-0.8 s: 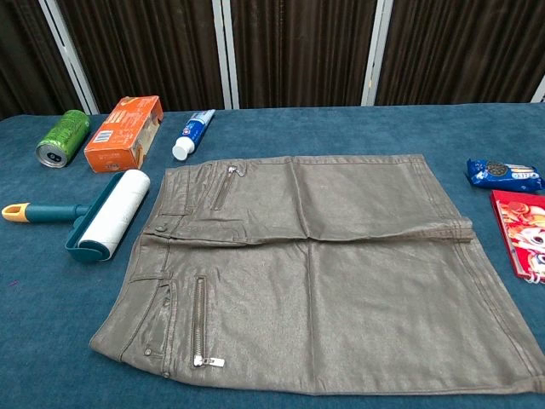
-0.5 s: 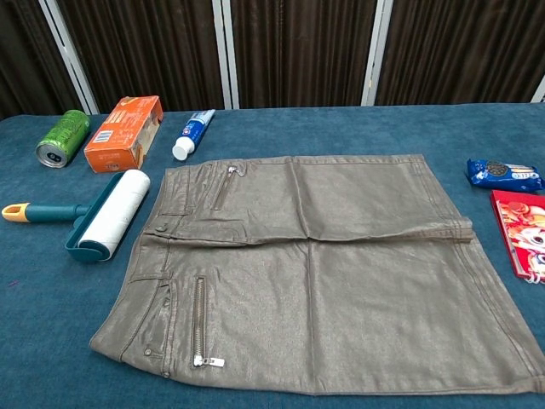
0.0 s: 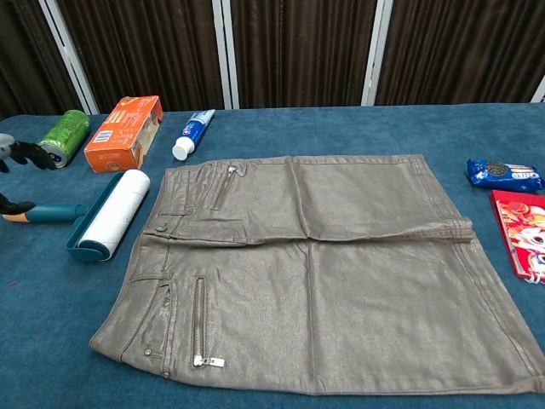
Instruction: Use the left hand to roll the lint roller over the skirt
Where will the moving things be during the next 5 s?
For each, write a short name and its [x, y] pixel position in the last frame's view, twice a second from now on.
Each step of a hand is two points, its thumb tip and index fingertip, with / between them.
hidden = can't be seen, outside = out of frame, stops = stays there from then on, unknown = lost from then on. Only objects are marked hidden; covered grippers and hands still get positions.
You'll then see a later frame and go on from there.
teal lint roller with white roll: [92, 215] [93, 215] [94, 215] [95, 214] [98, 203] [120, 178] [166, 179] [211, 201] [276, 229] [279, 233] [252, 223]
left robot hand: [34, 204]/[54, 167] [62, 213]/[77, 187] [73, 222]/[85, 200] [68, 225]/[82, 203] [76, 210]/[87, 193] [92, 179]/[105, 164] [135, 168]/[152, 157] [184, 182]/[200, 172] [249, 206]/[266, 197] [253, 212]/[270, 202] [227, 207]/[243, 197]

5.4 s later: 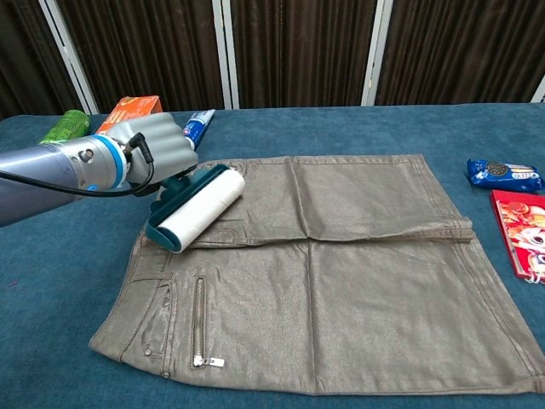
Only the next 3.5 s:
teal lint roller with white roll: [185, 199] [180, 196] [240, 219] [267, 225] [194, 200] [141, 192] [107, 200] [89, 210]
left robot hand: [160, 186]/[177, 175] [156, 182]/[175, 172] [215, 205]/[232, 193] [241, 211]/[258, 200] [169, 191]/[186, 180] [116, 188]/[133, 174] [77, 202]/[101, 179] [53, 220]/[88, 185]

